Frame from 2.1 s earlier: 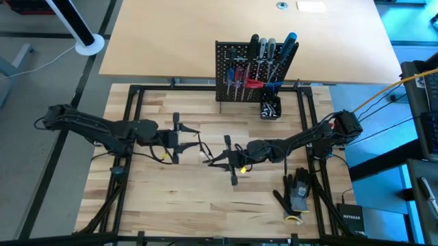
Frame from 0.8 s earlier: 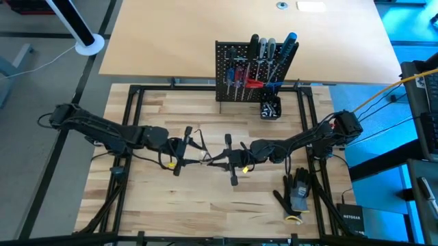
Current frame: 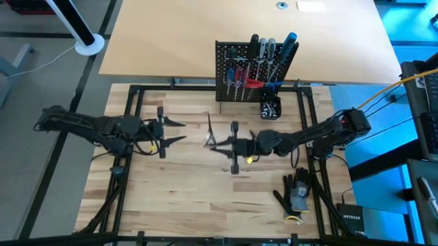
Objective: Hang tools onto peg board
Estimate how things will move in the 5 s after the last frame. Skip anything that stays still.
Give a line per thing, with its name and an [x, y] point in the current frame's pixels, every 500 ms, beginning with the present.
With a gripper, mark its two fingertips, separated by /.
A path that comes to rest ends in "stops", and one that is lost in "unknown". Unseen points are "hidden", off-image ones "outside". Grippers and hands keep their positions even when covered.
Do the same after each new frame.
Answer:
safety glasses: [210, 133] [208, 95] [216, 57] [219, 52] [221, 50] stops
robot's left gripper: [186, 126]/[187, 135] [183, 97]/[186, 106] [186, 74]/[190, 82] [194, 59]/[197, 67] [198, 51]/[200, 59] stops
robot's right gripper: [210, 148]/[210, 146] [207, 112]/[207, 111] [214, 75]/[215, 73] [220, 66]/[220, 64] [220, 63]/[220, 62] stops

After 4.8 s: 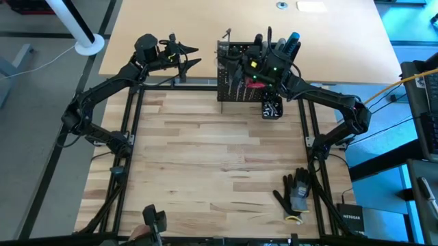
safety glasses: [223, 50] [224, 55] [225, 57] [225, 57] [222, 58] [216, 76] [211, 95] [211, 96] [211, 93] [215, 66] [212, 48]
robot's left gripper: [198, 51]/[200, 60] [198, 51]/[200, 60] [198, 51]/[200, 60] [198, 52]/[200, 61] [198, 52]/[200, 60] [197, 48]/[200, 56] [200, 58]/[202, 67] [208, 71]/[209, 80] [211, 75]/[211, 85] [197, 55]/[200, 64] [195, 54]/[199, 62]
robot's right gripper: [220, 58]/[221, 57] [219, 62]/[220, 61] [221, 64]/[222, 63] [222, 65]/[223, 64] [218, 67]/[219, 66] [219, 80]/[219, 78] [217, 110]/[216, 109] [214, 108]/[214, 107] [214, 106]/[214, 104] [215, 74]/[216, 72] [209, 58]/[210, 56]

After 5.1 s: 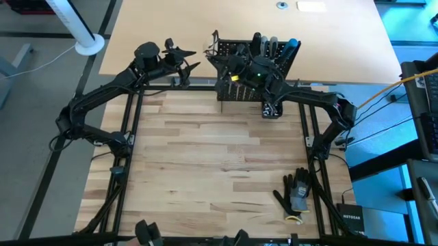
safety glasses: [211, 44] [214, 42] [215, 38] [214, 38] [214, 39] [214, 39] [213, 40] [205, 57] [197, 75] [195, 81] [195, 81]
robot's left gripper: [195, 54]/[199, 63] [195, 54]/[199, 63] [195, 54]/[199, 63] [195, 55]/[199, 64] [195, 55]/[199, 64] [195, 55]/[199, 64] [195, 55]/[199, 64] [196, 59]/[199, 68] [197, 67]/[196, 76] [201, 72]/[199, 82] [202, 67]/[202, 77]
robot's right gripper: [210, 56]/[211, 55] [212, 54]/[213, 52] [212, 49]/[213, 48] [212, 50]/[214, 48] [210, 51]/[211, 50] [213, 47]/[215, 46] [212, 52]/[213, 51] [206, 65]/[207, 63] [200, 90]/[201, 88] stops

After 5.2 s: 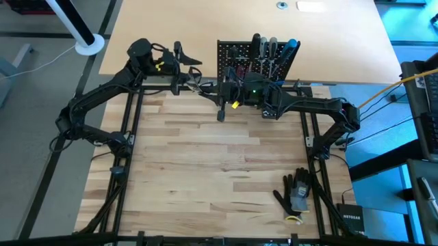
safety glasses: [195, 80] [198, 73] [208, 54] [216, 38] [216, 39] [213, 40] [211, 42] [211, 42] [213, 42] [212, 46] [215, 62]
robot's left gripper: [201, 65]/[201, 74] [195, 61]/[195, 70] [190, 56]/[192, 65] [191, 58]/[192, 67] [192, 59]/[193, 68] [200, 59]/[202, 67] [212, 60]/[214, 67] [219, 68]/[220, 75] [223, 75]/[223, 82] [221, 73]/[222, 81] [210, 66]/[211, 73]
robot's right gripper: [200, 93]/[200, 91] [202, 85]/[203, 83] [214, 54]/[215, 53] [216, 51]/[217, 49] [216, 53]/[217, 52] [213, 54]/[214, 53] [212, 57]/[213, 55] [212, 57]/[213, 55] [212, 58]/[213, 56] [212, 61]/[213, 59] [216, 74]/[216, 72]

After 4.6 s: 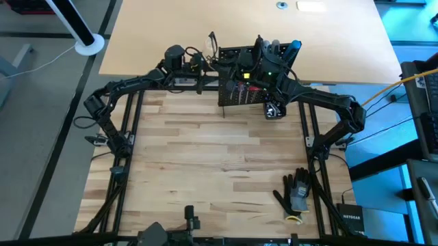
safety glasses: [211, 47] [216, 66] [235, 87] [238, 93] [240, 96] [238, 85] [244, 82] [244, 83] [244, 81] [241, 78] [240, 77]
robot's left gripper: [219, 71]/[220, 78] [207, 65]/[208, 73] [205, 71]/[206, 79] [215, 88]/[214, 97] [220, 100]/[218, 109] stops
robot's right gripper: [212, 63]/[213, 61] [218, 79]/[219, 78] [237, 100]/[238, 98] [240, 118]/[241, 116] [239, 117]/[240, 115] [239, 100]/[239, 99] [244, 92]/[245, 90] [245, 93]/[246, 92] [244, 89]/[244, 88] [239, 90]/[239, 89] [240, 85]/[241, 84]

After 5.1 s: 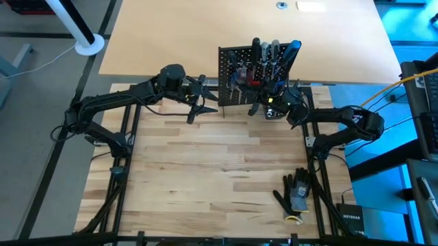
robot's left gripper: [219, 102]/[217, 111] [219, 102]/[217, 111] [219, 101]/[217, 110] [219, 101]/[217, 110] [219, 102]/[217, 110] [219, 103]/[217, 111] [210, 112]/[211, 121] [221, 98]/[223, 105] [221, 90]/[223, 96] [220, 89]/[222, 95] [211, 105]/[212, 110]
robot's right gripper: [240, 85]/[241, 84] [239, 89]/[239, 87] [238, 89]/[240, 87] [237, 92]/[240, 86] [242, 92]/[245, 87] [250, 100]/[251, 93] [244, 124]/[245, 117] [244, 132]/[245, 124] [245, 137]/[246, 129] [245, 136]/[246, 129] [245, 129]/[246, 122]

